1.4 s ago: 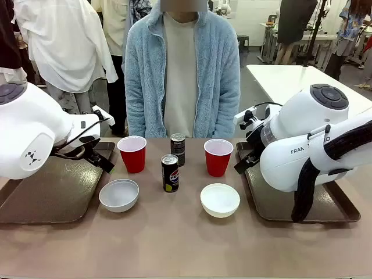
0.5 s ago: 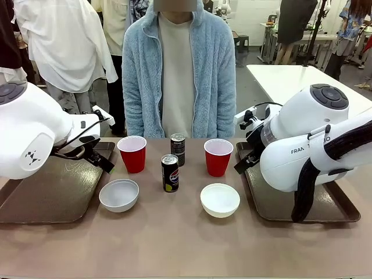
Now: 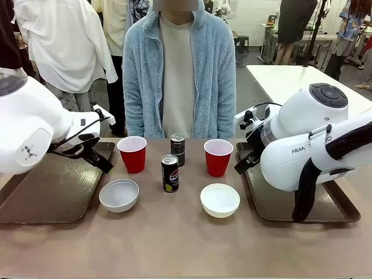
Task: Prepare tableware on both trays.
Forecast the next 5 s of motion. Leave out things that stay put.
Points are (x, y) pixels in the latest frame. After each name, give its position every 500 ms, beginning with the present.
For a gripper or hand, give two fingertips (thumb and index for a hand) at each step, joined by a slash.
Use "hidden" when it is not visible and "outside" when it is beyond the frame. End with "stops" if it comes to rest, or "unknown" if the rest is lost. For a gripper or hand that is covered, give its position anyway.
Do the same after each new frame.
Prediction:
red plastic cup: (133, 154) (133, 154) (133, 154) (133, 154) (133, 154) (133, 154) (133, 154) (133, 154) (141, 132) (150, 110) (167, 73)
hand on the left: outside outside outside outside outside outside outside (138, 127)/(135, 130) (148, 115)/(145, 126) (157, 104)/(155, 121) (161, 76)/(176, 89)
robot's left gripper: (111, 172)/(92, 159) (71, 183)/(50, 170) (71, 179)/(53, 171) (30, 140)/(33, 157) (5, 111)/(15, 139) (11, 111)/(18, 139) stops
robot's right gripper: (257, 158)/(238, 171) (290, 166)/(264, 180) (291, 170)/(265, 180) (327, 169)/(317, 151) (364, 161)/(362, 131) (366, 163)/(364, 133) (367, 164)/(364, 134) (367, 164)/(365, 134) (367, 164)/(363, 134) (324, 158)/(299, 135) (300, 166)/(272, 147)

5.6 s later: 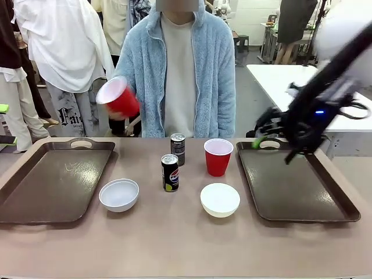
red plastic cup: (118, 97) (69, 134) (50, 148) stops
red plastic cup: (218, 157) (218, 157) (218, 157) (218, 157) (218, 157) (218, 157) (218, 157) (218, 157) (218, 157) (228, 152) (250, 146)
white bowl: (220, 200) (220, 200) (220, 200) (220, 200) (220, 200) (218, 200) (216, 194) (235, 173) (276, 168) (297, 167) (294, 180)
hand on the left: (129, 95)/(114, 115) (85, 135)/(67, 137) (63, 134)/(46, 128) outside outside outside outside outside outside outside outside
hand on the right: outside outside outside outside outside outside outside (209, 128)/(212, 132) (211, 138)/(231, 144) (219, 142)/(241, 151) (238, 139)/(264, 146)
robot's right gripper: (285, 163)/(255, 147) (251, 174)/(221, 169) (256, 189)/(226, 185) (253, 189)/(223, 186) (234, 199)/(231, 199) (235, 199)/(232, 199) (235, 193)/(234, 193) (257, 175)/(255, 175) (298, 179)/(297, 178) (322, 176)/(321, 175) (307, 183)/(306, 182)

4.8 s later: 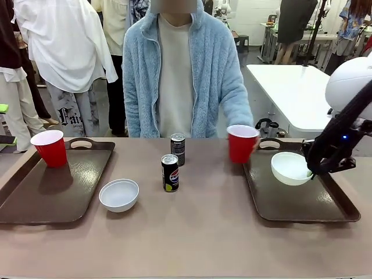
red plastic cup: (242, 144) (260, 149) (271, 152) stops
white bowl: (292, 169) (296, 197) (300, 209) (301, 195) (296, 186) (289, 185) (285, 185) stops
hand on the left: outside outside outside outside outside outside outside outside (141, 126)/(138, 131) (157, 143)/(148, 156) (171, 156)/(159, 173)
hand on the right: (234, 136)/(256, 146) (245, 144)/(277, 147) (252, 148)/(290, 148) outside outside outside outside outside outside outside outside
robot's left gripper: (8, 112)/(16, 141) (8, 112)/(16, 141) (8, 112)/(16, 141) (8, 112)/(16, 141) (8, 112)/(16, 141) (8, 112)/(16, 141) (8, 112)/(16, 141) (8, 112)/(16, 141) (8, 112)/(16, 141) (14, 114)/(17, 141) (25, 106)/(1, 122)
robot's right gripper: (311, 177)/(310, 177) (318, 221)/(317, 221) (327, 220)/(325, 219) (328, 204)/(327, 203) (309, 191)/(307, 191) (311, 194)/(294, 185) (331, 186)/(302, 176) (352, 167)/(311, 162) (353, 174)/(312, 168) (352, 173)/(313, 163) (367, 171)/(352, 143)

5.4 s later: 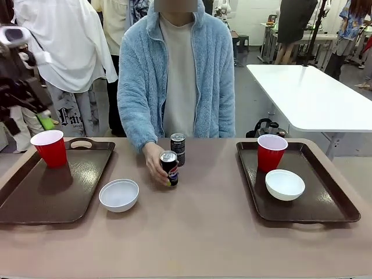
black Pepsi can: (169, 169) (171, 100) (178, 60) (143, 92) (108, 123) (83, 148) (77, 155) stops
hand on the left: (177, 160)/(166, 176) (170, 96)/(174, 110) (169, 55)/(189, 63) (141, 85)/(146, 94) (112, 116)/(102, 125) (92, 141)/(71, 148) (106, 145)/(88, 148) (132, 136)/(122, 138) outside outside outside
robot's left gripper: (46, 128)/(16, 134) (64, 139)/(34, 141) (59, 136)/(29, 139) (102, 127)/(73, 124) (40, 159)/(16, 152) (22, 171)/(0, 163) (21, 169)/outside (38, 167)/(15, 157) (84, 166)/(58, 157) (106, 172)/(80, 166) (108, 173)/(82, 167)

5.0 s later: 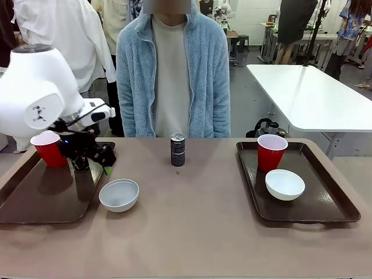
light grey bowl: (119, 195) (119, 195) (119, 195) (121, 194) (124, 189) (108, 177) (75, 175) (61, 182) (60, 189) (59, 193) (59, 193)
black Pepsi can: (178, 150) (178, 150) (178, 150) (178, 150) (178, 150) (194, 126) (255, 101) (290, 110) (292, 134) (293, 149) (293, 149)
hand on the right: outside outside (212, 133)/(215, 138) (197, 129)/(199, 135) (179, 141)/(179, 149) (194, 118)/(195, 125) (251, 97)/(263, 94) (282, 104)/(298, 97) (284, 121)/(295, 116) (285, 132)/(292, 128) outside
robot's left gripper: (108, 173)/(82, 167) (128, 188)/(105, 182) (122, 185)/(114, 183) (116, 189)/(113, 188) (112, 188)/(111, 187) (96, 171)/(95, 171) (62, 175)/(61, 175) (28, 176)/(27, 176) (41, 190)/(40, 190) (54, 191)/(32, 192) (50, 183)/(25, 183)

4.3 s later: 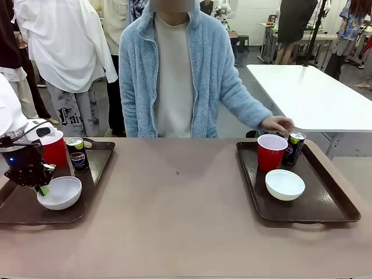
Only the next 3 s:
robot's left gripper: (54, 192)/(32, 193) (51, 188)/(33, 189) (43, 175)/(11, 174) (42, 176)/(9, 175) (41, 144)/(19, 155) outside/(3, 160) outside/(1, 170)

